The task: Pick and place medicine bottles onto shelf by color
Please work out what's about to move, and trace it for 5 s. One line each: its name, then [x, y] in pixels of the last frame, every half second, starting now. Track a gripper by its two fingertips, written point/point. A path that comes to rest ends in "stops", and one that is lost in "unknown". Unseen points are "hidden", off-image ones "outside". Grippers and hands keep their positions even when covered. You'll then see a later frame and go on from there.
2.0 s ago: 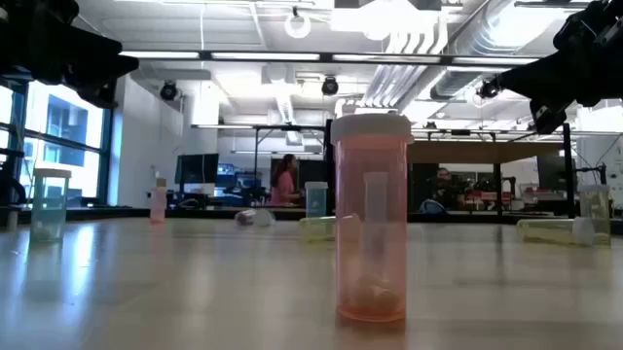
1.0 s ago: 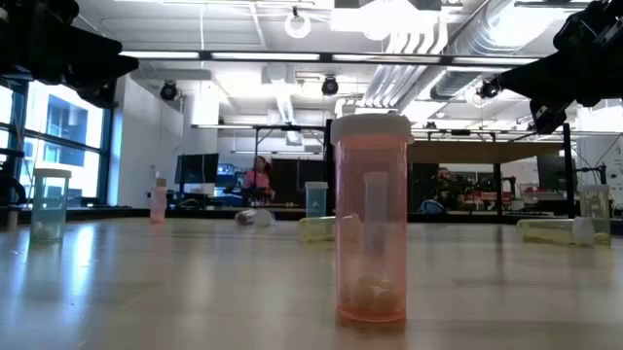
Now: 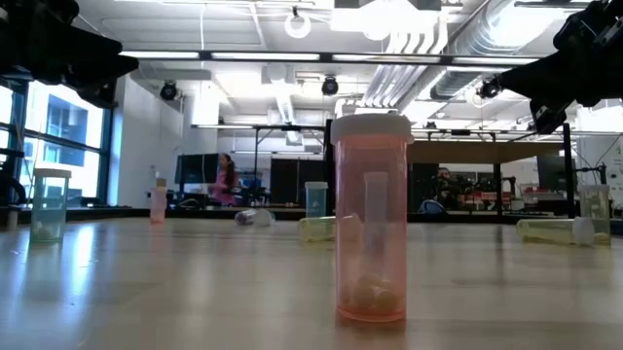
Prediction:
robot's left gripper: [137, 63]/[122, 51] [137, 63]/[122, 51] [137, 63]/[122, 51] [137, 63]/[122, 50] [142, 75]/[122, 54] [149, 37]/[130, 9] [157, 23]/[148, 2] [195, 12]/outside [250, 51]/[252, 40] [282, 98]/[284, 90] [290, 160]/[295, 157]

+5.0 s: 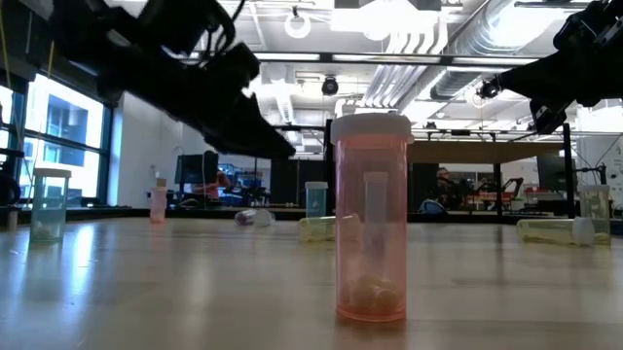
blue bottle with white cap: [316, 202] [316, 202] [316, 202] [317, 200] [317, 195] [319, 155] [324, 103] [331, 99] [334, 95] [332, 98] [329, 103]
robot's left gripper: [290, 160]/[295, 157] [295, 207]/[302, 207] [318, 225]/[328, 228] [318, 222]/[327, 224] [321, 221]/[326, 222] [335, 162]/[340, 159] [336, 121]/[339, 118] [340, 110]/[343, 107] [341, 107]/[344, 105] [338, 113]/[342, 110] [335, 121]/[338, 118]
robot's right gripper: [499, 82]/[499, 82] [499, 82]/[499, 82] [499, 82]/[499, 82] [499, 82]/[499, 82] [499, 82]/[499, 82] [499, 82]/[499, 82] [499, 82]/[499, 82] [497, 37]/[497, 37] outside outside outside

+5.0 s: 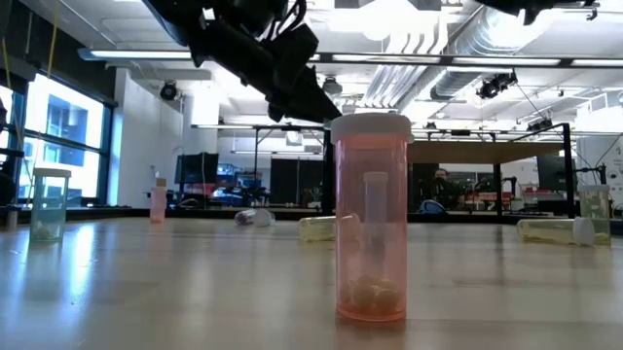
blue bottle with white cap: [329, 103] [328, 104] [327, 105] [330, 100] [333, 96] [335, 94] [337, 92] [361, 88] [398, 83] [436, 77] [463, 99]
robot's left gripper: [335, 121]/[338, 118] [334, 122]/[337, 120] [334, 123]/[336, 122] [335, 121]/[338, 119] [340, 111]/[343, 109] stops
robot's right gripper: outside [412, 25]/[413, 33] [373, 39]/[374, 46] [337, 68]/[337, 74] [330, 76]/[331, 81] [333, 81]/[333, 84] [333, 82]/[334, 85] [348, 61]/[350, 63] [396, 37]/[400, 38] [434, 65]/[440, 65] [460, 96]/[466, 96]

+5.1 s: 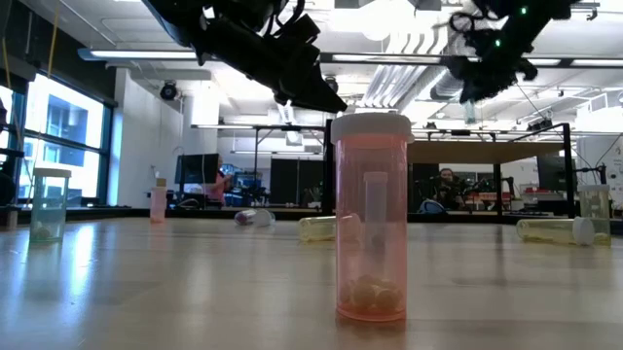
blue bottle with white cap: [468, 105] [480, 121] [478, 125] [478, 129] [479, 132] stops
robot's left gripper: [338, 109]/[344, 108] [338, 109]/[344, 108] [338, 109]/[344, 108] [338, 109]/[344, 108] [338, 110]/[344, 109] [338, 110]/[344, 109] [338, 110]/[344, 109] [338, 110]/[344, 109] [325, 112]/[331, 111] [292, 113]/[293, 111] [249, 94]/[242, 85]
robot's right gripper: [464, 105]/[471, 105] [473, 118]/[480, 117] [473, 128]/[480, 127] [472, 132]/[480, 131] [471, 135]/[479, 134] [469, 137]/[481, 135] [470, 136]/[483, 133] [469, 124]/[483, 122] [454, 107]/[466, 109] [426, 84]/[433, 90] [414, 78]/[419, 86]

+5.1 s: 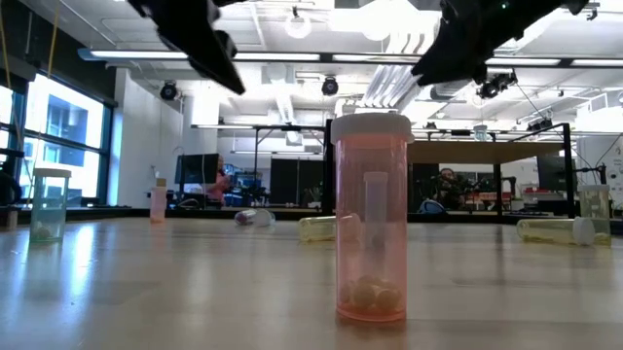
blue bottle with white cap: [375, 218] [375, 218] [375, 218] [375, 218] [375, 218] [375, 218] [375, 218] [364, 204] [330, 161] [298, 129] [274, 123]
robot's left gripper: [240, 94]/[231, 83] [184, 76]/[164, 58] [149, 39]/[118, 15] [144, 3]/outside [164, 4]/outside [183, 20]/outside [202, 33]/[186, 11] [226, 55]/[216, 42] [239, 76]/[227, 62] [263, 82]/[251, 67] [271, 88]/[261, 76]
robot's right gripper: [412, 73]/[417, 82] [412, 61]/[412, 73] [411, 83]/[408, 95] [414, 122]/[411, 133] [406, 188]/[405, 191] [394, 222]/[395, 220] [374, 237]/[378, 233] [372, 232]/[374, 231] [340, 188]/[343, 192] [291, 155]/[294, 158] [269, 135]/[273, 138]

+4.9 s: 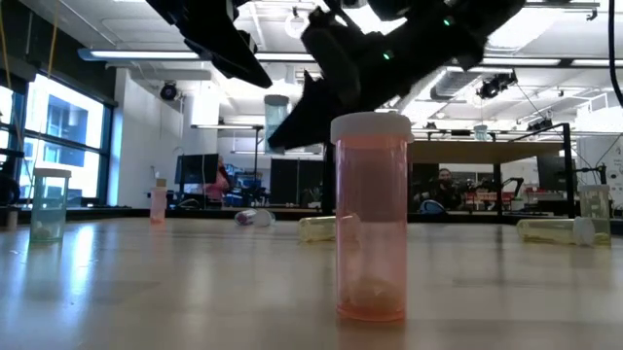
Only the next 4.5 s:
blue bottle with white cap: [275, 124] [268, 116] [265, 112] [263, 108] [260, 103] [264, 101] [268, 98] [282, 95] [304, 75] [307, 30]
robot's left gripper: [270, 87]/[259, 73] [272, 92]/[263, 79] [272, 94]/[265, 81] [271, 93]/[266, 83] [270, 89]/[265, 81] [270, 89]/[266, 81] [276, 84]/[272, 77] [287, 81]/[286, 75] [305, 62]/[307, 58] [303, 20]/[306, 15]
robot's right gripper: [272, 140]/[276, 143] [265, 131]/[270, 134] [259, 122]/[264, 125] [257, 118]/[262, 121] [257, 117]/[262, 121] [257, 118]/[263, 122] [272, 94]/[285, 105] [308, 64]/[319, 71] [354, 32]/[366, 33] [379, 47]/[391, 46]

